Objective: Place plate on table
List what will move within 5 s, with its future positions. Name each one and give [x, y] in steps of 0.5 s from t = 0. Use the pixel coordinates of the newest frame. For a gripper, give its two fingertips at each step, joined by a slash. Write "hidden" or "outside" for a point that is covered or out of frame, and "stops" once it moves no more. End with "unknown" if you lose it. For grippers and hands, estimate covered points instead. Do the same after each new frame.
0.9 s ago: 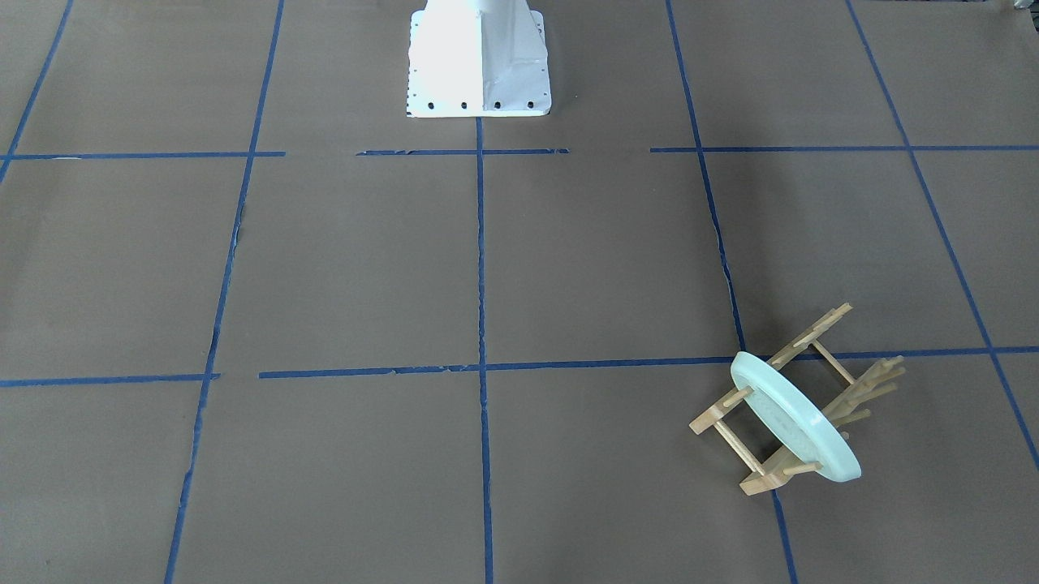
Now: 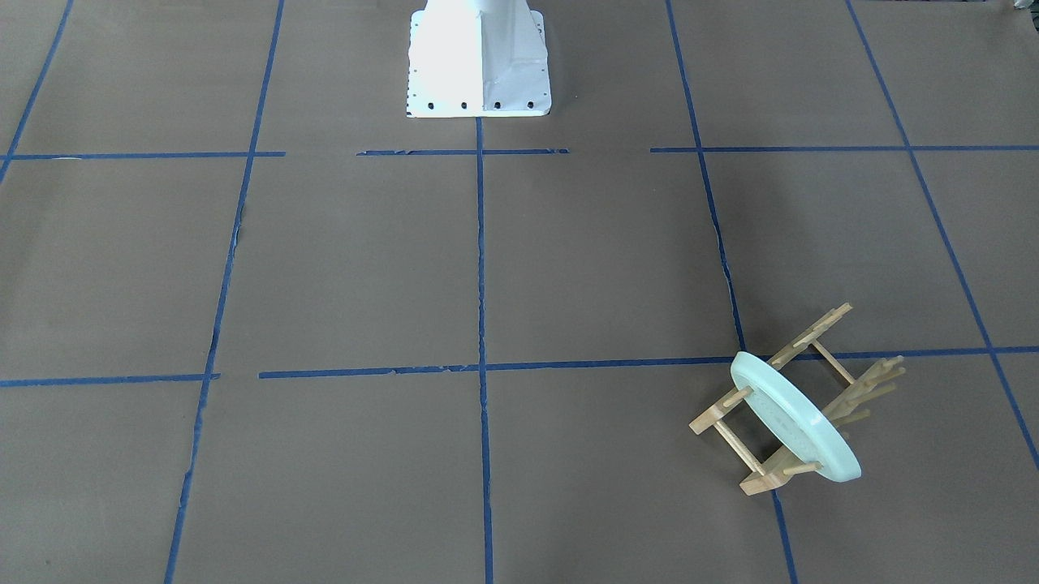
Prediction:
light blue plate: [795, 417] [795, 417] [795, 417] [795, 417] [795, 417] [795, 417] [812, 414] [841, 409] [781, 367] [683, 310] [586, 253]
robot's left gripper: outside outside outside [1036, 376]/[1027, 380] [895, 423]/[909, 437] [832, 432]/[841, 449] [821, 440]/[824, 447] [863, 434]/[864, 435] [883, 371]/[884, 372] [703, 338]/[702, 340] [573, 299]/[573, 301]

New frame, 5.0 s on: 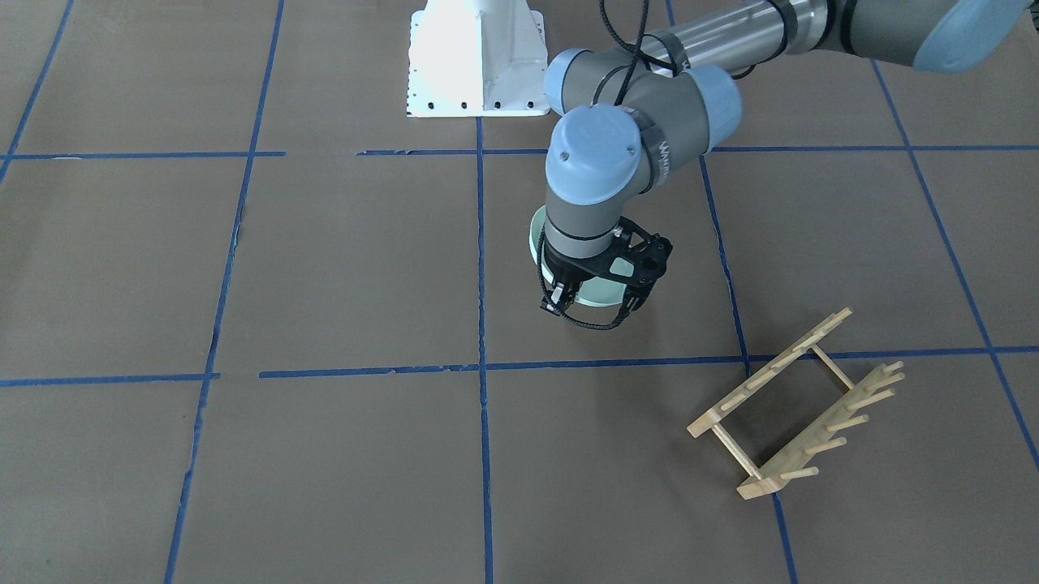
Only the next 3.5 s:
light blue plate: [586, 253] [603, 248] [619, 243] stops
robot's left gripper: [573, 299]/[573, 301] [586, 284]/[585, 285] [609, 272]/[602, 285] [666, 243]/[623, 282] [953, 256]/[880, 288] outside outside outside

